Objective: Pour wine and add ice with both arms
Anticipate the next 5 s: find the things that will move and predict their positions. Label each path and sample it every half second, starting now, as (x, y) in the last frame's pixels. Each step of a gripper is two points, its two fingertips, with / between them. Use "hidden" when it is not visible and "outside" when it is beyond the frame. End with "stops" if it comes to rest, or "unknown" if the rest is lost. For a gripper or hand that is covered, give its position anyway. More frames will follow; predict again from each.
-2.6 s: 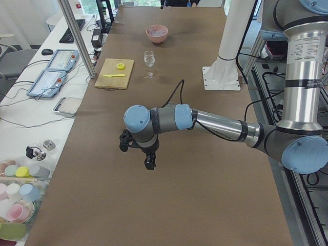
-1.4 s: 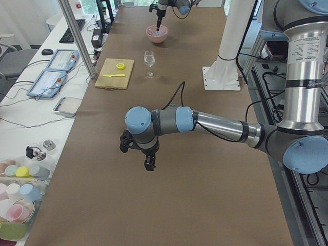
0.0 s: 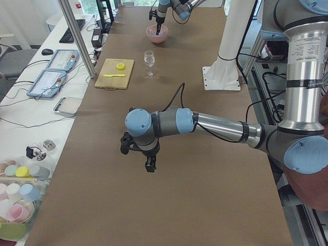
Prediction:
clear ice cube: (157, 34) (156, 33) (151, 32) (150, 40) (150, 49) (149, 50) (148, 51) (148, 53) (149, 60) stops
robot's right gripper: (157, 36)/(157, 33) (157, 33)/(157, 31) (150, 31)/(150, 30) (150, 43)/(150, 42) (151, 49)/(151, 48) (151, 51)/(151, 49) (148, 52)/(149, 50) (147, 52)/(149, 49) (146, 50)/(148, 45) (143, 40)/(145, 35) (147, 27)/(147, 21)

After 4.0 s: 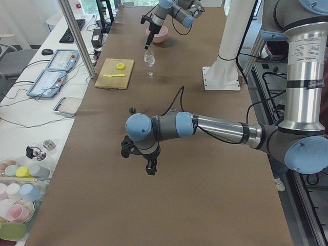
robot's left gripper: (155, 171)/(157, 152) (154, 171)/(157, 152) (153, 173)/(157, 154) (152, 180)/(157, 161) stops
robot's right gripper: (146, 50)/(148, 46) (143, 40)/(145, 35) (147, 28)/(147, 22) (155, 18)/(154, 12) (163, 15)/(163, 8) (165, 10)/(165, 4) (165, 2)/outside (166, 0)/outside stops

